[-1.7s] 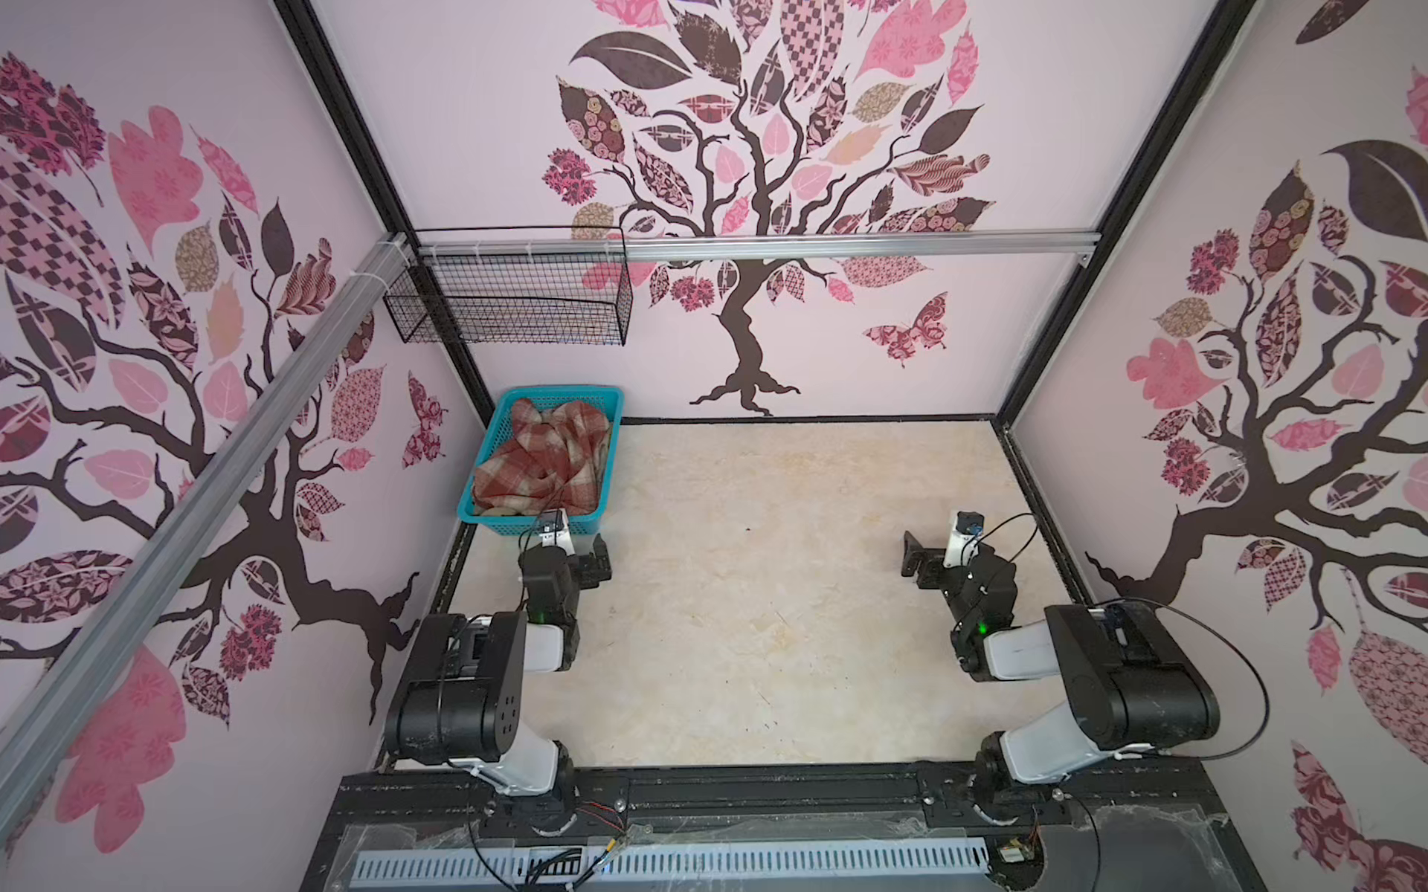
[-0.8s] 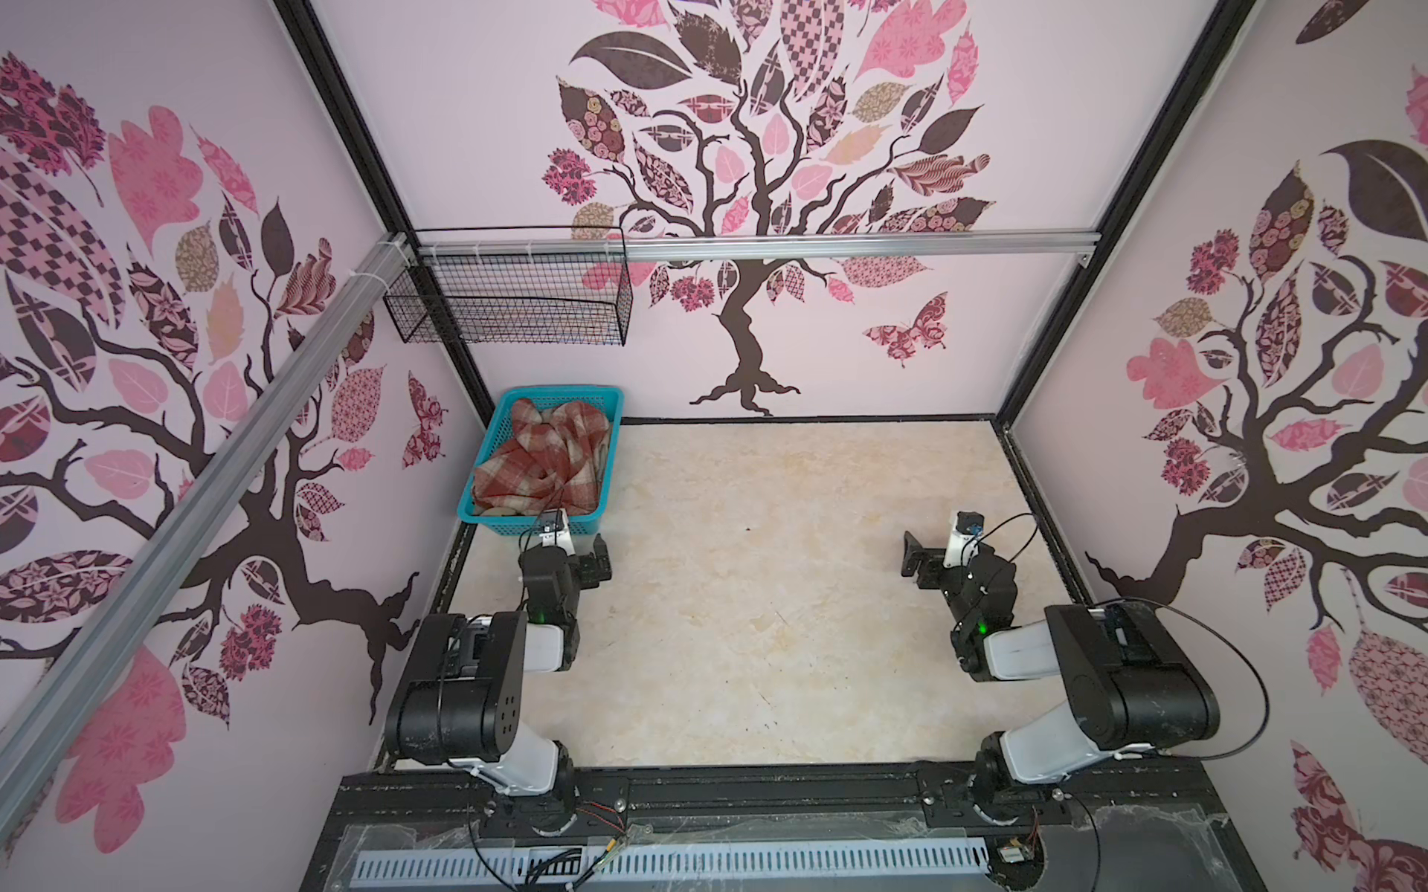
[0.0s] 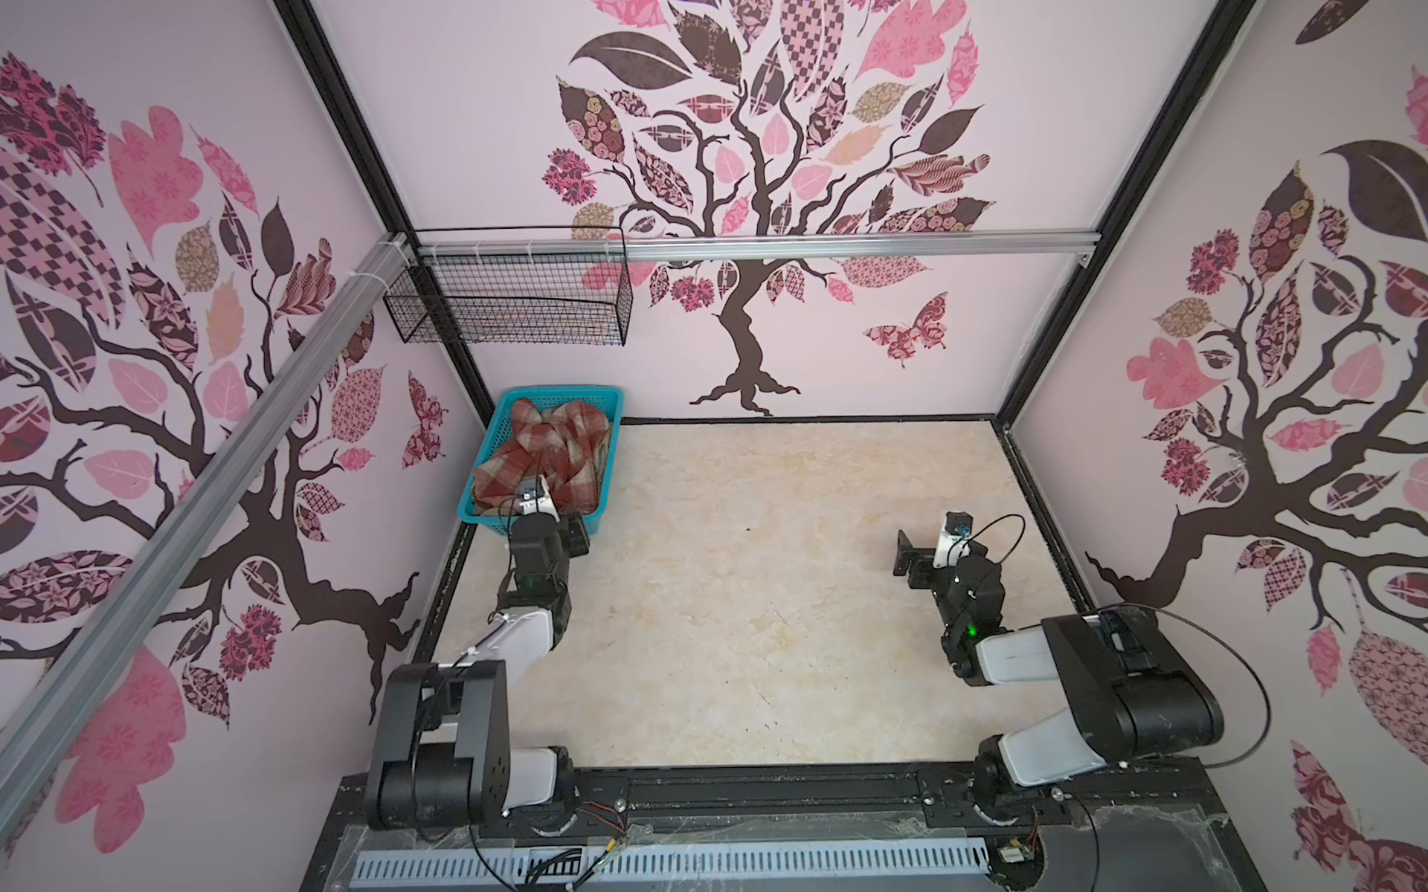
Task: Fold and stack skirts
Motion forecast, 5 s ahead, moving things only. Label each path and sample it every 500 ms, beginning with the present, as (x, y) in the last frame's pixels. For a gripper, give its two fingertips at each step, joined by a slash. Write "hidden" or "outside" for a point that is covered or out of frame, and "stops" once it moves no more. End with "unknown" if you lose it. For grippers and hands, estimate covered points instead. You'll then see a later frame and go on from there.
red plaid skirt: (544, 459) (544, 459) (544, 459) (547, 457) (560, 447) (573, 437) (610, 468) (664, 526) (718, 584) stops
robot's left gripper: (540, 513)/(572, 506) (541, 457)/(572, 445) (565, 476)/(595, 465) (572, 471)/(590, 466) (575, 458)/(576, 458) (581, 355)/(582, 355) (629, 305)/(629, 305) (690, 372)/(691, 372) (653, 494)/(671, 482) (645, 534)/(663, 522) (647, 547)/(663, 537)
robot's right gripper: (907, 531)/(961, 533) (902, 474)/(951, 480) (874, 479)/(917, 484) (864, 476)/(904, 481) (861, 479)/(901, 483) (875, 460)/(915, 462) (889, 457)/(931, 458) (894, 463)/(939, 464) (849, 505)/(888, 506) (782, 533)/(812, 528) (758, 543)/(780, 540)

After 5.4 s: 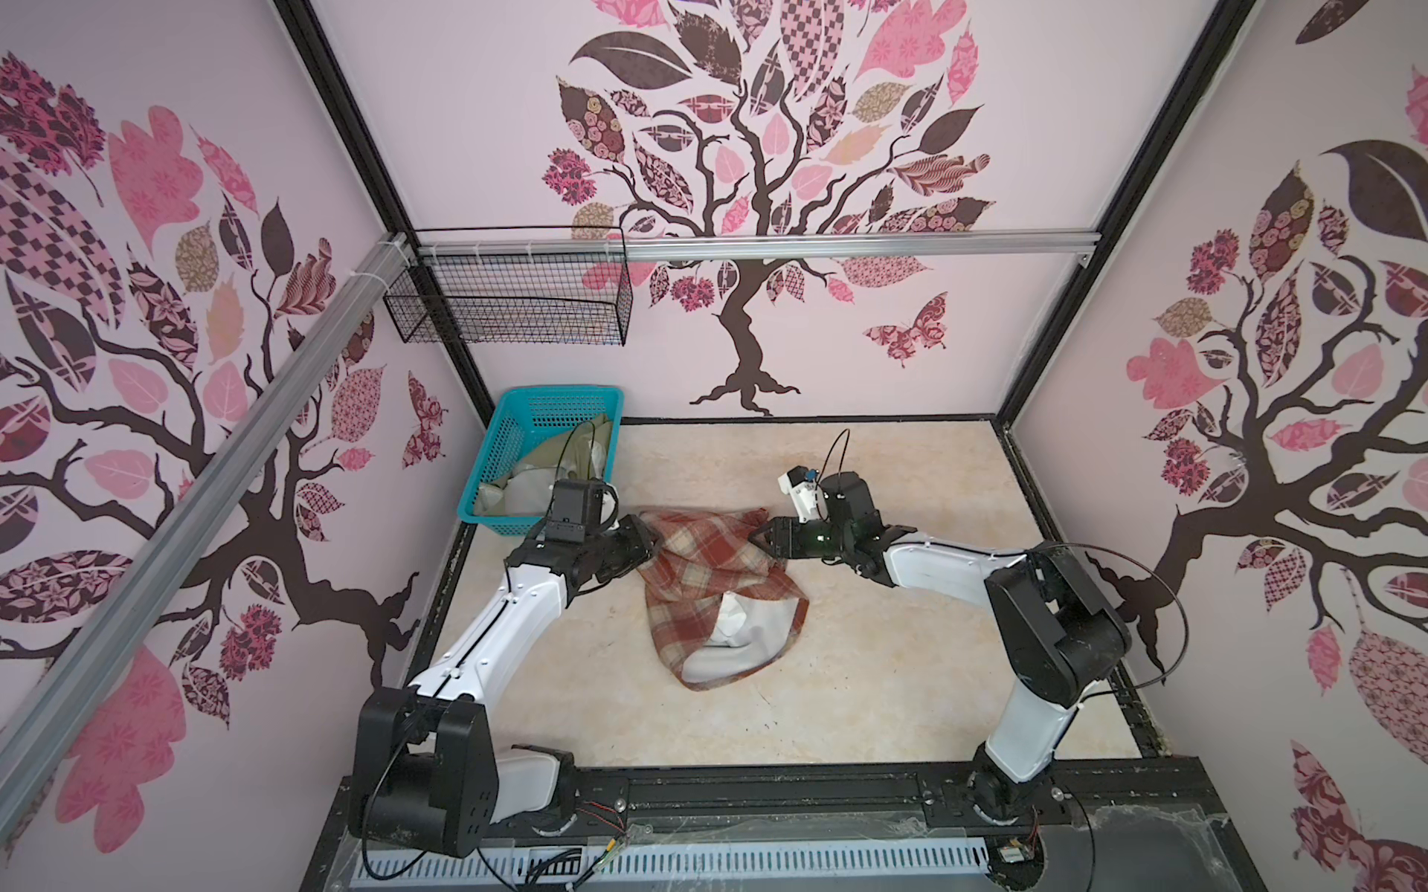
red plaid skirt: (721, 591) (709, 558) (698, 526) (700, 498) (738, 489) (732, 569) (732, 569) (737, 566) (753, 560) (768, 555) (768, 555)
robot's left gripper: (649, 548)/(663, 539) (649, 551)/(663, 543) (654, 545)/(655, 544) (627, 358)/(627, 358) (689, 521)/(689, 521) (649, 605)/(670, 597) (646, 612)/(664, 605) (662, 604)/(675, 598) (686, 557)/(697, 553) (678, 502)/(694, 496) (651, 608)/(672, 601)
robot's right gripper: (748, 533)/(763, 531) (749, 540)/(768, 538) (752, 513)/(752, 512) (798, 358)/(800, 357) (841, 516)/(842, 516) (823, 596)/(849, 588) (821, 530)/(843, 532) (820, 549)/(836, 551) (843, 589)/(858, 593) (829, 603)/(852, 609) (852, 597)/(876, 606)

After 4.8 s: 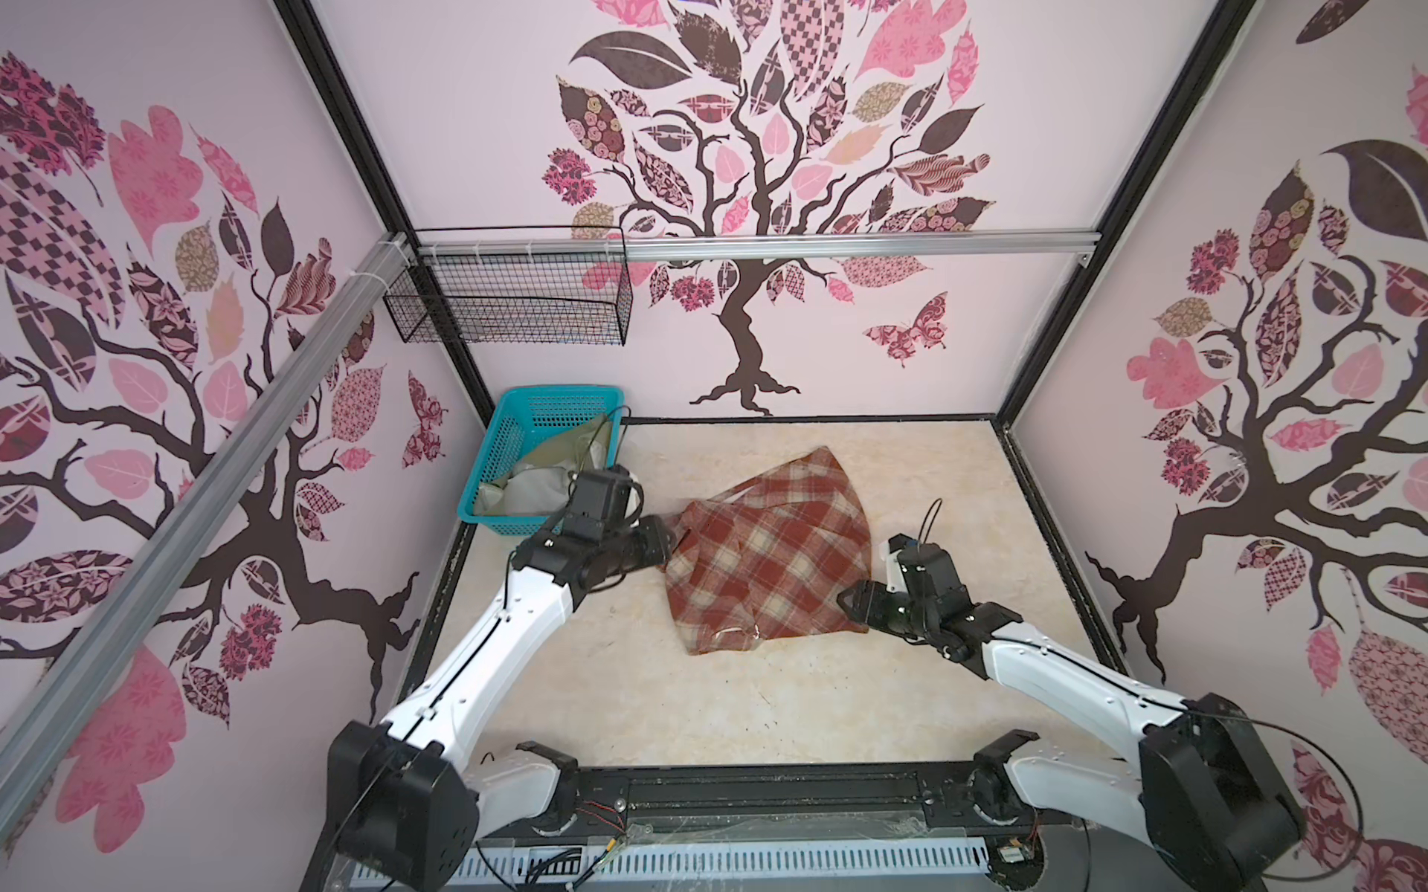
red plaid skirt: (768, 555) (768, 555) (768, 555) (767, 551) (764, 515) (761, 479) (765, 468) (748, 485) (751, 390) (768, 539) (779, 566)
robot's left gripper: (655, 544)/(674, 538) (668, 654)/(693, 644) (690, 640)/(706, 632) (690, 627)/(690, 627) (680, 623)/(680, 623) (666, 604)/(666, 604) (645, 414)/(645, 414) (628, 407)/(628, 406) (633, 332)/(633, 332) (649, 602)/(666, 588) (646, 646)/(667, 628)
robot's right gripper: (840, 596)/(865, 602) (849, 601)/(874, 609) (848, 601)/(873, 609) (848, 618)/(870, 624) (843, 616)/(858, 621) (839, 597)/(840, 597) (896, 435)/(897, 435) (882, 397)/(884, 397) (886, 329)/(888, 329) (871, 594)/(890, 603) (873, 594)/(900, 608)

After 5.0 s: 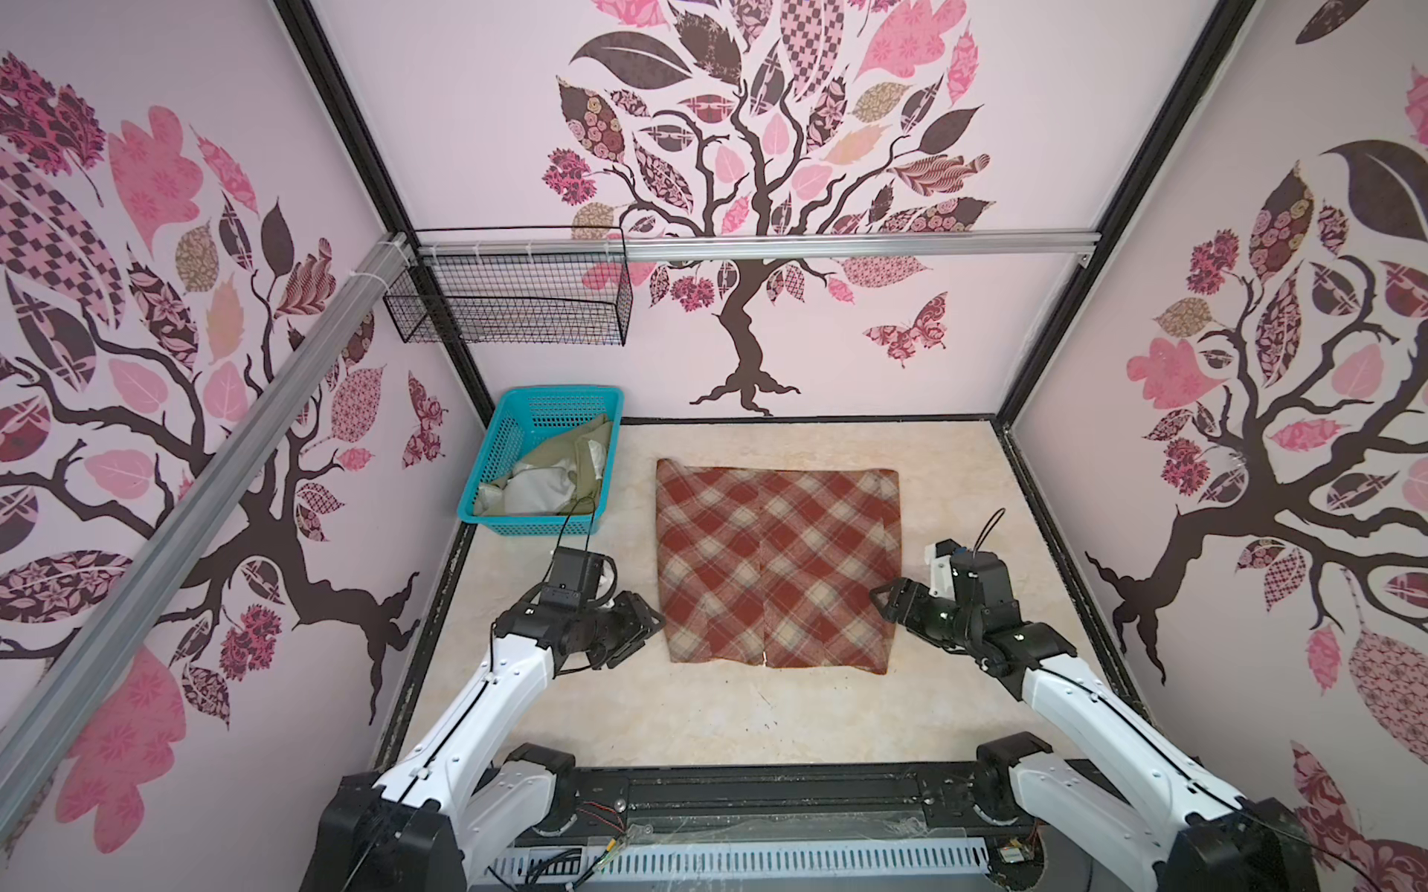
red plaid skirt: (779, 566) (779, 566) (779, 566) (779, 565) (779, 564) (775, 554) (763, 530) (752, 506) (762, 522) (772, 537) (772, 554)
robot's left gripper: (644, 642)/(665, 624) (660, 665)/(681, 652) (670, 653)/(680, 647) (674, 644)/(674, 644) (673, 639)/(674, 639) (659, 590)/(659, 590) (602, 427)/(603, 426) (609, 388)/(610, 388) (624, 348)/(624, 348) (667, 592)/(667, 592) (646, 636)/(661, 626)
robot's right gripper: (873, 592)/(900, 606) (880, 633)/(896, 642) (873, 638)/(888, 647) (871, 643)/(888, 652) (865, 649)/(882, 659) (859, 593)/(860, 594) (899, 431)/(900, 432) (902, 397)/(903, 397) (904, 354)/(905, 355) (885, 593)/(886, 593) (884, 592)/(904, 605)

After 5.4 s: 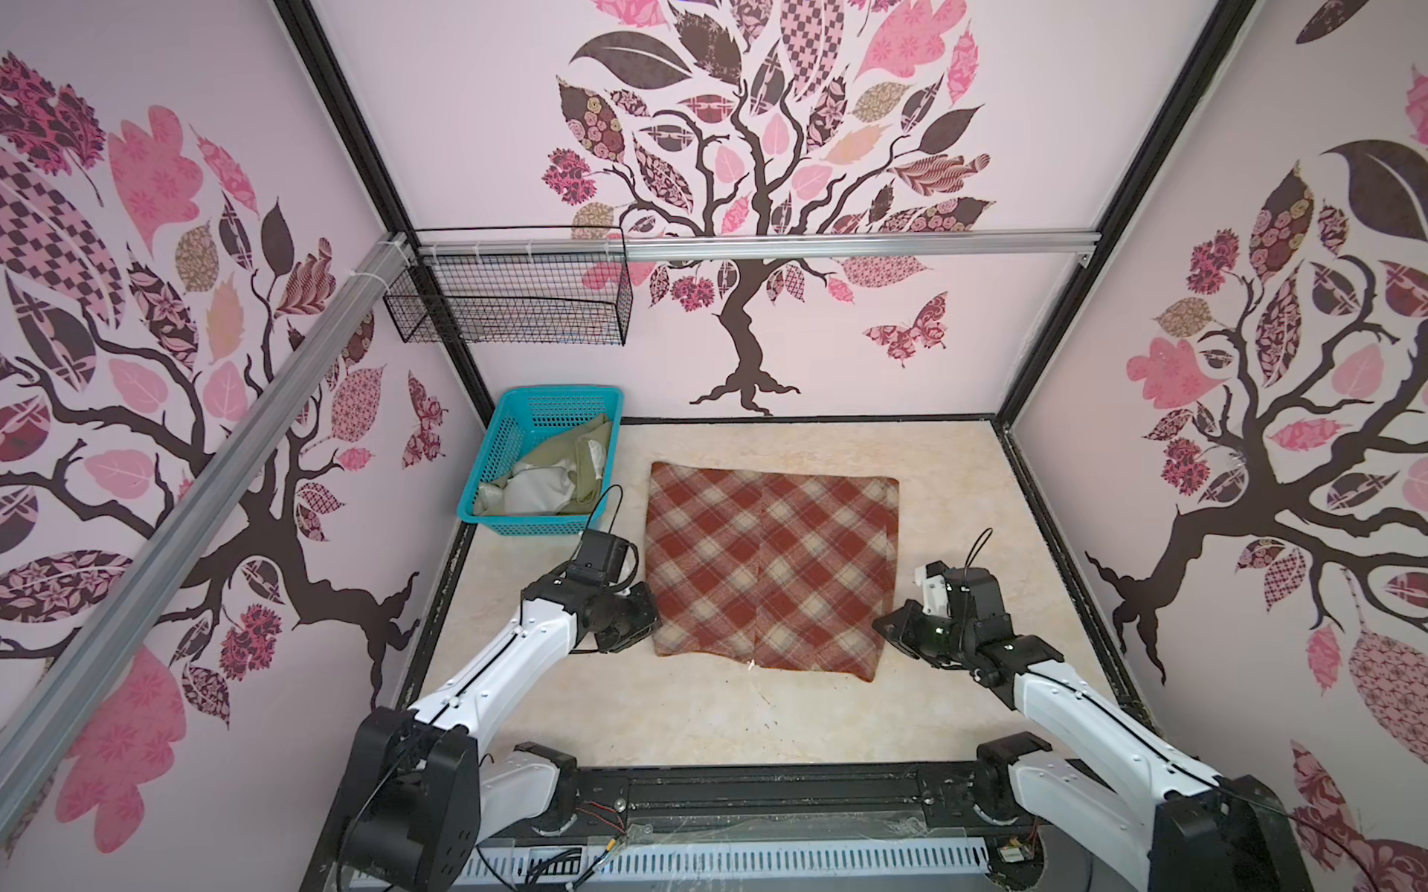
red plaid skirt: (772, 569) (768, 565) (777, 539) (794, 527) (797, 526) (797, 526) (800, 532) (802, 540) stops
robot's left gripper: (655, 627)/(660, 624) (664, 635)/(668, 633) (729, 640)/(731, 639) (802, 633)/(803, 633) (720, 570)/(724, 568) (700, 567)/(703, 564) (724, 593)/(727, 592) (728, 617)/(732, 614) (622, 590)/(639, 570) (638, 590)/(652, 572) (649, 588)/(659, 577)
robot's right gripper: (875, 621)/(876, 622) (878, 622)/(878, 622) (881, 549)/(882, 549) (894, 555)/(904, 562) (844, 602)/(858, 605) (820, 629)/(833, 629) (831, 633)/(846, 633) (830, 627)/(852, 627) (821, 617)/(846, 616) stops

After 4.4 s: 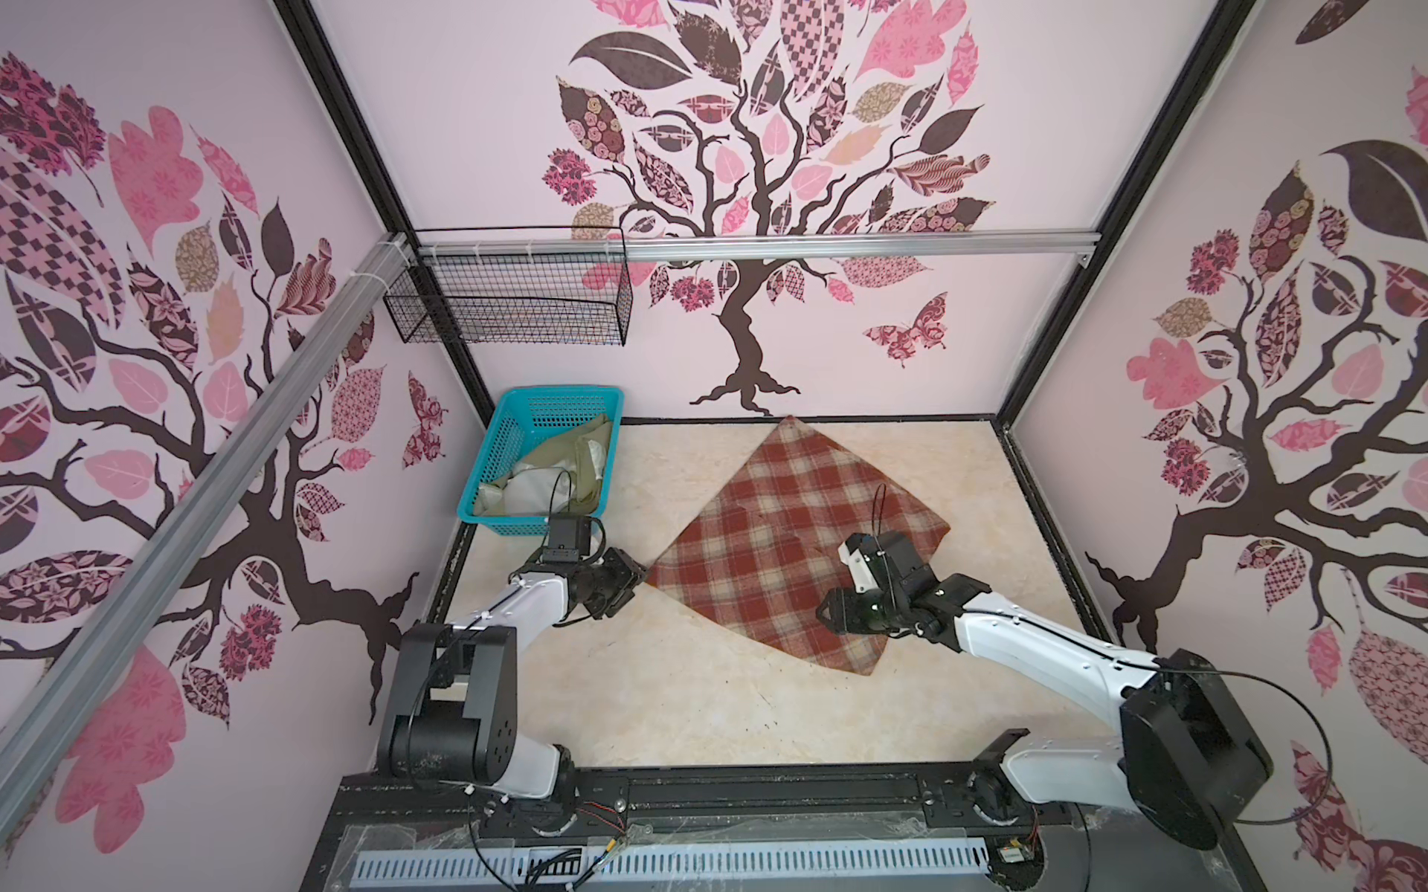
red plaid skirt: (803, 546) (803, 546) (803, 546) (797, 547) (787, 548) (780, 549) (775, 555) (770, 566) stops
robot's left gripper: (634, 592)/(649, 573) (650, 591)/(662, 578) (651, 584)/(652, 584) (632, 581)/(632, 580) (627, 578)/(627, 578) (626, 578)/(626, 578) (619, 562)/(619, 561) stops
robot's right gripper: (818, 610)/(843, 609) (817, 607)/(842, 606) (827, 618)/(853, 616) (815, 661)/(840, 650) (811, 675)/(833, 662) (808, 669)/(820, 661) (805, 670)/(806, 669) (786, 687)/(787, 686) (784, 690)/(800, 676) (781, 696)/(799, 676) (773, 712)/(784, 699)

